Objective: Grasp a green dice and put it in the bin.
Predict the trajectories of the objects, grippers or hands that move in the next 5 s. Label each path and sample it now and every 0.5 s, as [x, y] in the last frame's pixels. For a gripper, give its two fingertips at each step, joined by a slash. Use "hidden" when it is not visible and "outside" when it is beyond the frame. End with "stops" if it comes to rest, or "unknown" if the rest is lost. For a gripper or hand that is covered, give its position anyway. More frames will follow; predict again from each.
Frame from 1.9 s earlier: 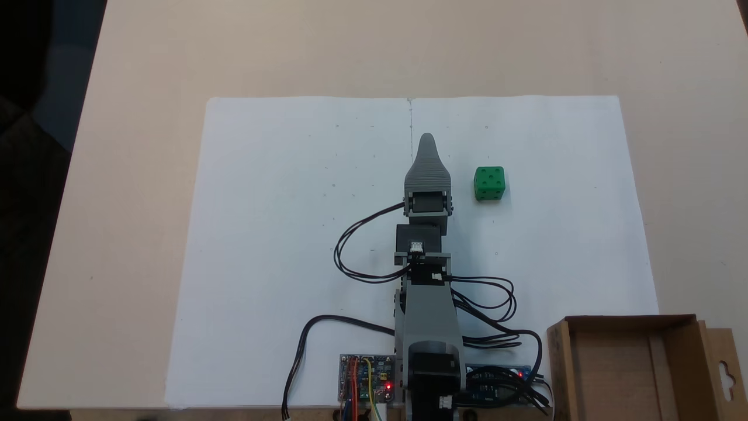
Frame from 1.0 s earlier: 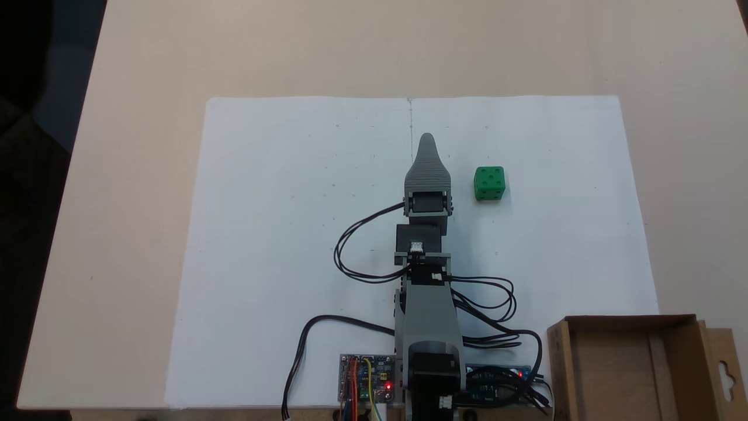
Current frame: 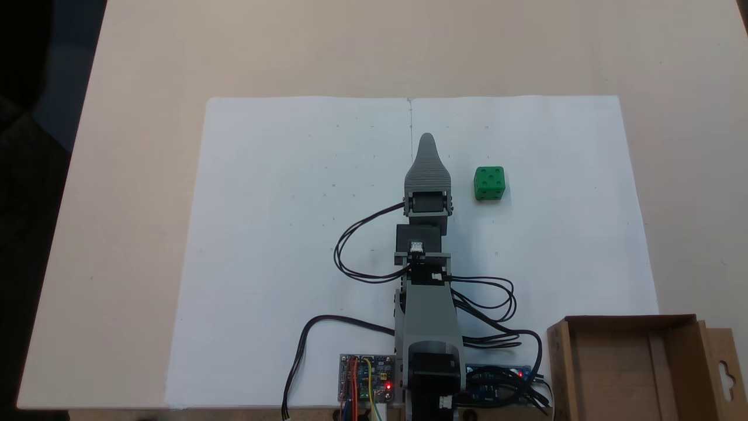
gripper: [425, 136]/[422, 155] [429, 115]/[426, 139] [434, 82]/[430, 119] [440, 90]/[436, 135] [506, 145]/[487, 182] [543, 143]/[523, 179] [529, 144]/[521, 182] [503, 137]/[500, 174] [497, 140]/[500, 178] [492, 144]/[496, 181] [490, 145]/[492, 181]

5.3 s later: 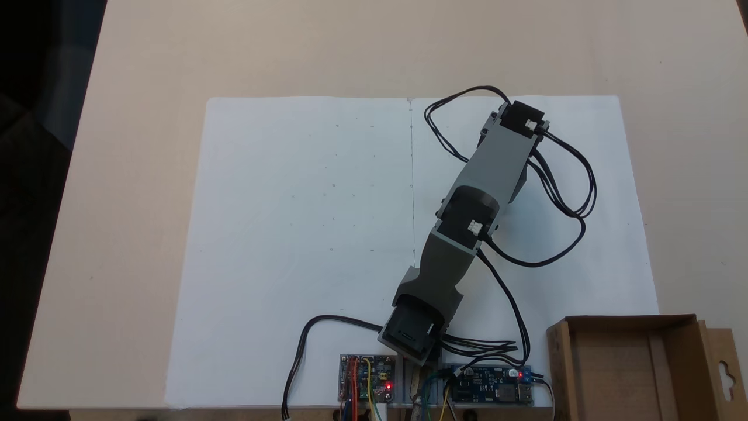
green dice: hidden hidden hidden hidden hidden hidden hidden hidden [670, 385] [646, 396] [617, 411]
gripper: [494, 146]/[490, 181] [488, 146]/[485, 181] [485, 149]/[483, 183] [486, 158]/[484, 186] [485, 171]/[483, 188] [520, 137]/[516, 158] [663, 170]/[644, 190] [723, 356]/[692, 359] [711, 351]/[668, 354] [730, 326]/[671, 335] [674, 86]/[633, 124]

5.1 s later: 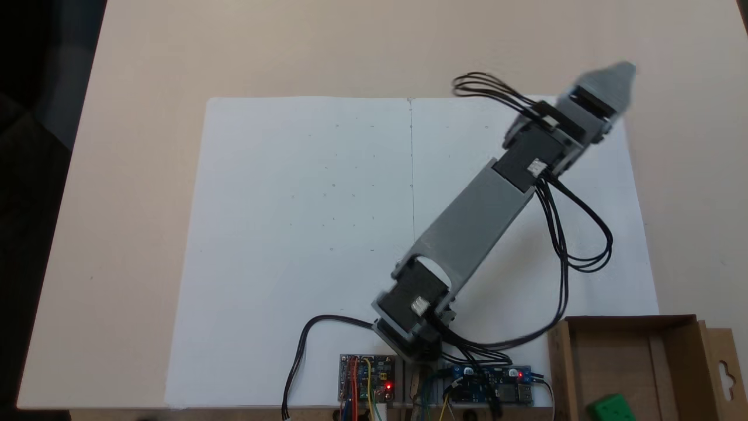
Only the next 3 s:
gripper: [629, 50]/[595, 92] [419, 78]/[417, 121] [408, 153]/[408, 189] [422, 157]/[418, 188] [429, 139]/[424, 164] [433, 133]/[427, 150] [434, 132]/[428, 146]

